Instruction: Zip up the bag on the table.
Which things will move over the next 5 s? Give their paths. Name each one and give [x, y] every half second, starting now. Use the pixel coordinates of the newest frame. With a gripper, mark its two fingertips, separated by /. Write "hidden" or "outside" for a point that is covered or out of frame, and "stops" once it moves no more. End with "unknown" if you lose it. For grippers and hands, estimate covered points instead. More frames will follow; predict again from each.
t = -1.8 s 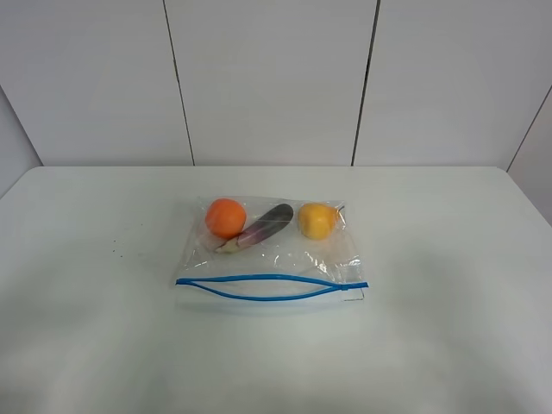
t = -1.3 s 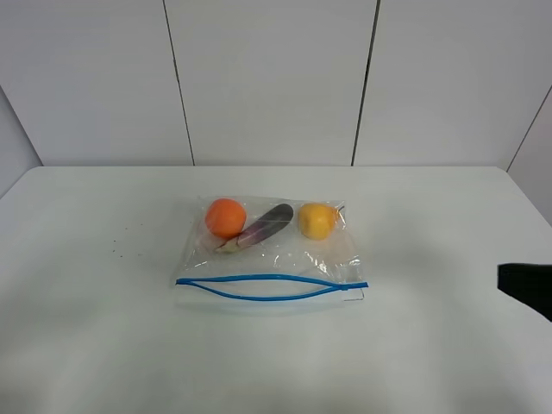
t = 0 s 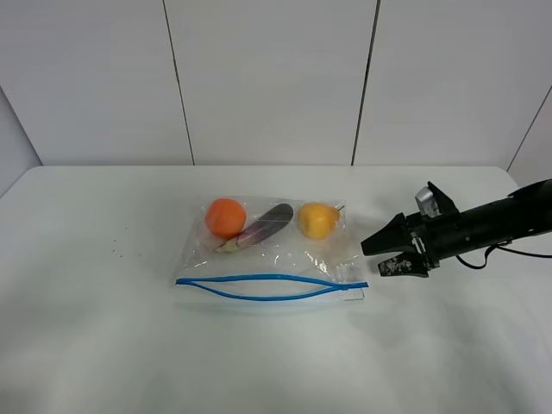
right gripper: [362, 248]/[379, 269] [356, 251]/[373, 271] [350, 253]/[367, 273] [335, 255]/[353, 275] [328, 257]/[346, 275] [332, 260]/[344, 273] [335, 264]/[342, 272] [338, 267]/[340, 271] [338, 268]/[340, 272] [337, 266]/[338, 270] [336, 264]/[337, 268]

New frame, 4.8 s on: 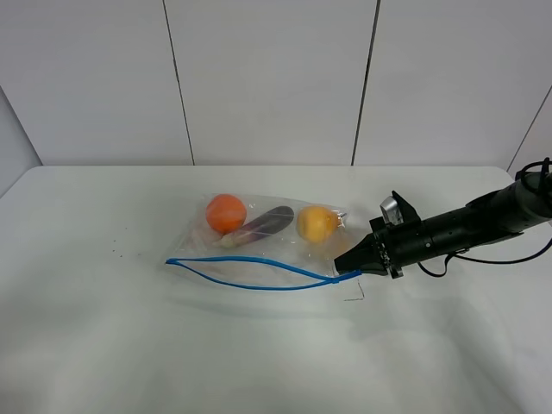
clear zip bag with blue zipper: [267, 242] [267, 242] [267, 242] [267, 237] [267, 235] [264, 227] [266, 219] [267, 214] stops
orange: [226, 213] [226, 213] [226, 213] [227, 210] hidden hidden hidden [235, 201] stops
left gripper: outside [35, 292]/[35, 297] [112, 200]/[110, 206] [202, 225]/[212, 257] [259, 220]/[270, 267] [267, 214]/[269, 265] [281, 204]/[281, 257] [306, 204]/[306, 255] [324, 206]/[324, 252] [326, 209]/[326, 250] [329, 209]/[329, 246]
right gripper: [336, 264]/[337, 268] [336, 264]/[337, 268] [336, 264]/[337, 268] [335, 251]/[336, 256] [335, 251]/[336, 255] [324, 236]/[326, 241] [323, 221]/[324, 225] [324, 213]/[325, 217] stops

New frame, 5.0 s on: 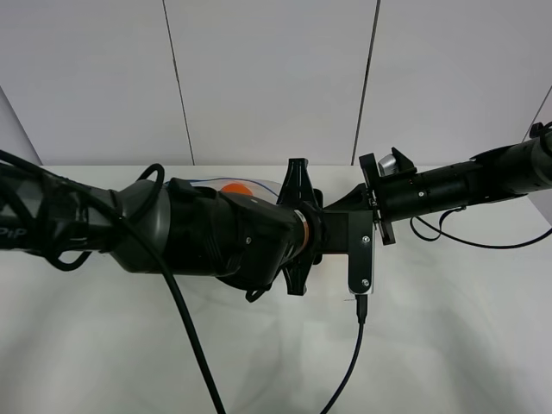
left gripper: [329, 209]/[329, 247] [331, 212]/[331, 244] [331, 217]/[331, 237] [332, 220]/[332, 233] [332, 223]/[332, 230] [333, 224]/[333, 229] [329, 223]/[329, 227] [309, 217]/[309, 221] [274, 210]/[274, 214] [245, 203]/[245, 207] [215, 196]/[215, 201]
right gripper: [322, 212]/[323, 216] [322, 212]/[323, 216] [322, 212]/[323, 216] [322, 212]/[323, 216] [322, 212]/[323, 216] [322, 212]/[323, 216] [323, 211]/[324, 216] [329, 210]/[330, 214] [339, 211]/[340, 216] stops

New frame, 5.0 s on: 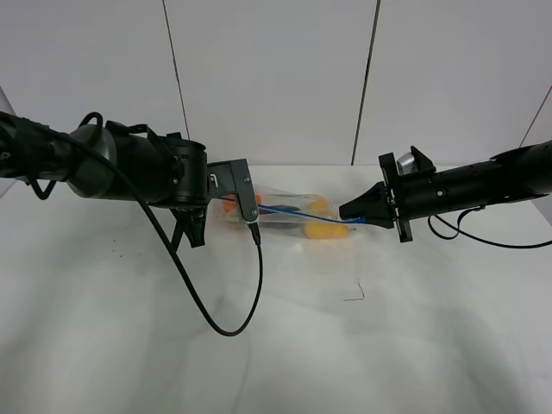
left gripper: [213, 196]/[213, 200] [206, 195]/[206, 199] [199, 194]/[199, 198] [193, 193]/[193, 197] [186, 193]/[186, 197] [179, 191]/[185, 203] [178, 175]/[196, 199] [138, 154]/[155, 186] [47, 148]/[50, 188] [2, 205]/[11, 229] outside

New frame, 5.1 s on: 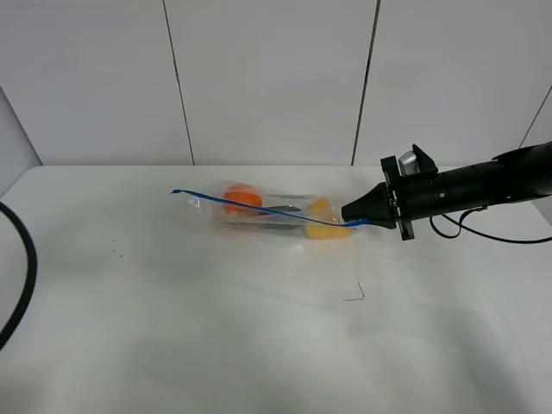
clear zip bag with blue zipper: [275, 212] [275, 212] [276, 212] [277, 211] [278, 210] [278, 210] [278, 210] [278, 211] [277, 214] [274, 234] [271, 257]
orange: [241, 201] [241, 201] [242, 201] [246, 201] [248, 201] [248, 201] [248, 201] [248, 201] [248, 203] [242, 213] [235, 223]
purple eggplant: [267, 217] [267, 217] [267, 218] [268, 221] [269, 223] [269, 223] [269, 223] [269, 223] [268, 223] [266, 232] [263, 242]
yellow pear: [326, 221] [326, 221] [326, 222] [327, 227] [328, 229] [328, 229] [328, 229] [328, 229] [328, 231] [327, 239] [326, 247]
right gripper: [342, 211]/[343, 216] [342, 211]/[343, 216] [342, 210]/[343, 214] [343, 205]/[344, 210] [343, 204]/[344, 208] [343, 204]/[344, 208] [343, 204]/[344, 208] [342, 200]/[346, 211] [335, 188]/[352, 224] [386, 191]/[397, 226] [443, 196]/[445, 227]

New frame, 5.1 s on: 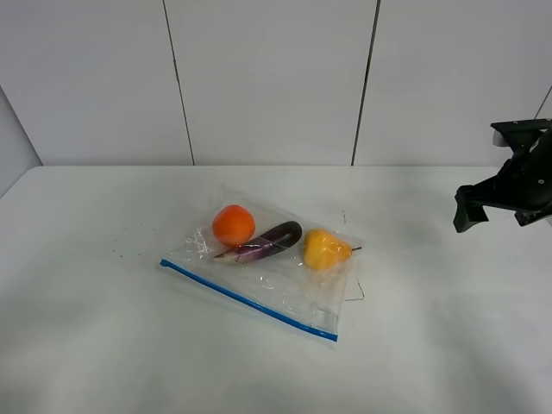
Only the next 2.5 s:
right gripper: [456, 197]/[456, 227] [486, 211]/[483, 244] [547, 247]/[529, 274] outside outside outside

